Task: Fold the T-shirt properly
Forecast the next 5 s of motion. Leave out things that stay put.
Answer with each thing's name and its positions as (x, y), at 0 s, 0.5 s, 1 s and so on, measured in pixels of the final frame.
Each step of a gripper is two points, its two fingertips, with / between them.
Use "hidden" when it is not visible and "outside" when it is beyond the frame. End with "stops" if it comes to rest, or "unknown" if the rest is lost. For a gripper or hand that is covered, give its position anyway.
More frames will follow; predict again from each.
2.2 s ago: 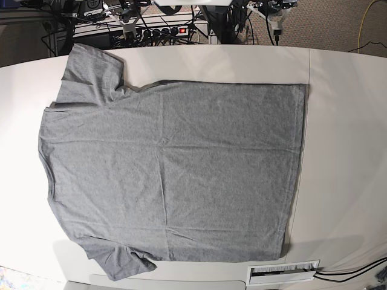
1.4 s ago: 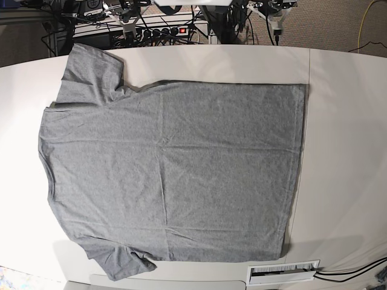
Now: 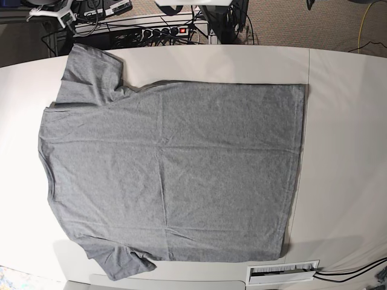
grey T-shirt: (168, 164) (168, 164) (168, 164) (168, 164) (168, 164) (168, 166) (177, 164) (190, 158) stops
robot's left gripper: outside (311, 35)/(311, 34) (296, 68)/(295, 67) (296, 86)/(293, 81) (281, 89)/(279, 79) (286, 103)/(284, 94) (298, 97)/(298, 96) (317, 89)/(317, 89) (310, 88)/(310, 88) stops
robot's right gripper: (61, 10)/(61, 10) (60, 36)/(59, 36) (58, 62)/(58, 62) (65, 58)/(61, 62) (65, 58)/(61, 62) (64, 58)/(61, 62) (62, 69)/(58, 73) (99, 43)/(88, 58) (112, 43)/(104, 58) (109, 48)/(101, 61) (103, 48)/(102, 49)

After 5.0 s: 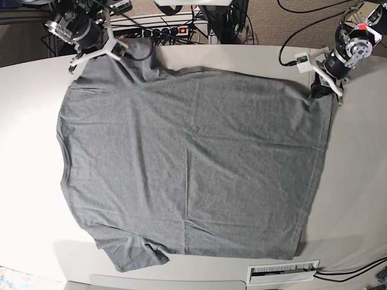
grey T-shirt: (189, 156) (193, 140) (199, 130) (203, 129) (203, 139) (203, 144) (202, 145) stops
robot's left gripper: (310, 86)/(310, 85) (320, 62)/(320, 61) (330, 34)/(331, 33) (337, 69)/(337, 69) (342, 100)/(342, 99) (345, 125)/(344, 124) (341, 123)/(341, 122) (339, 134)/(339, 133) (340, 131)/(334, 126) (318, 120)/(315, 116) (318, 136)/(317, 135)
robot's right gripper: (103, 48)/(102, 49) (93, 36)/(92, 37) (83, 36)/(82, 37) (82, 71)/(81, 72) (84, 93)/(82, 94) (81, 110)/(80, 111) (74, 133)/(73, 134) (75, 138)/(73, 138) (77, 135)/(69, 141) (83, 130)/(80, 132) (84, 121)/(84, 122)

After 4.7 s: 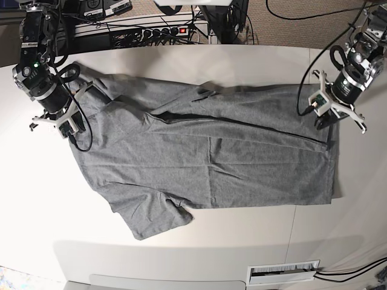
grey T-shirt: (200, 147) (200, 147) (200, 147) (201, 145) (208, 134) (210, 123) (212, 121) (213, 119) stops
robot's left gripper: (317, 130)/(317, 130) (305, 133)/(304, 132) (304, 118)/(303, 117) (305, 106)/(305, 106) (316, 80)/(315, 79) (319, 75)/(319, 74) (329, 68)/(329, 68) (347, 115)/(347, 115) (371, 170)/(368, 168) (367, 171)/(358, 169) (366, 171)/(357, 169)
robot's right gripper: (80, 126)/(80, 126) (105, 117)/(104, 117) (106, 115)/(106, 115) (105, 95)/(105, 95) (112, 81)/(112, 81) (106, 65)/(106, 65) (106, 72)/(106, 72) (83, 104)/(82, 104) (82, 107)/(78, 110) stops

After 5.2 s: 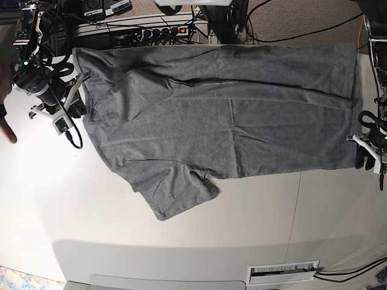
grey T-shirt: (215, 117) (215, 117) (215, 117) (216, 117) (216, 118) (217, 119) (217, 119) (217, 120) (218, 120) (219, 114) (220, 104)
robot's left gripper: (367, 171)/(358, 169) (360, 167)/(351, 165) (353, 167)/(352, 167) (346, 170)/(345, 169) (359, 179)/(358, 179) (358, 178)/(357, 177) (358, 179)/(357, 178) (358, 179)/(357, 178) (362, 178)/(362, 178) (357, 166)/(357, 165) (376, 159)/(375, 159)
robot's right gripper: (82, 106)/(78, 109) (84, 106)/(79, 109) (86, 113)/(81, 116) (84, 130)/(79, 132) (107, 160)/(103, 162) (117, 186)/(107, 191) (125, 167)/(115, 174) (123, 160)/(121, 160) (119, 159)/(119, 160) (115, 153)/(114, 154) (99, 132)/(98, 132)

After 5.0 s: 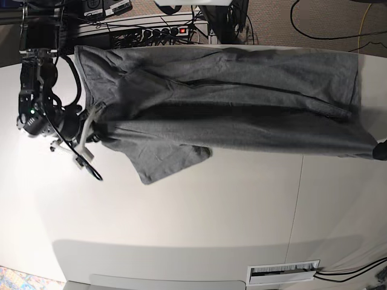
grey T-shirt: (220, 104) (214, 92) (209, 89) (203, 87) (199, 86) stops
robot's left gripper: (376, 159)/(375, 159) (370, 115)/(369, 115) (340, 87)/(340, 86) (337, 88)/(336, 88) (337, 89)/(337, 89) (325, 102)/(321, 99) (299, 102)/(294, 98) (289, 95)/(284, 91) stops
robot's right gripper: (99, 132)/(98, 132) (92, 117)/(90, 117) (89, 117)/(88, 117) (80, 103)/(78, 104) (91, 111)/(79, 119) (109, 124)/(97, 132) (99, 143)/(87, 149) (120, 150)/(109, 155) (116, 146)/(115, 146) (128, 148)/(128, 149) (117, 117)/(116, 117)

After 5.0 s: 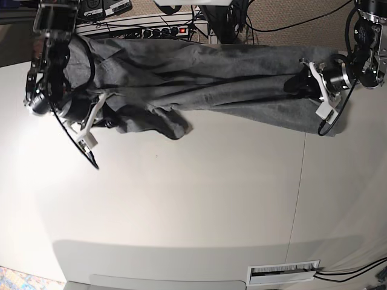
grey T-shirt: (200, 83) (200, 82) (200, 81) (200, 81) (200, 82) (201, 85) (203, 88) (204, 91) (206, 94) (206, 98) (207, 101)
robot's left gripper: (290, 96)/(285, 92) (290, 98)/(285, 94) (287, 97)/(282, 93) (284, 97)/(279, 93) (284, 100)/(280, 96) (289, 107)/(286, 104) (297, 113)/(294, 111) (298, 119)/(295, 116) (294, 118)/(292, 116) (293, 117)/(290, 115) (309, 126)/(307, 124)
robot's right gripper: (117, 117)/(116, 117) (100, 83)/(99, 83) (94, 75)/(94, 76) (74, 75)/(65, 80) (76, 76)/(75, 76) (77, 91)/(76, 91) (103, 115)/(103, 116) (99, 116)/(99, 116) (162, 98)/(161, 98) (176, 94)/(176, 95) (172, 106)/(171, 106)

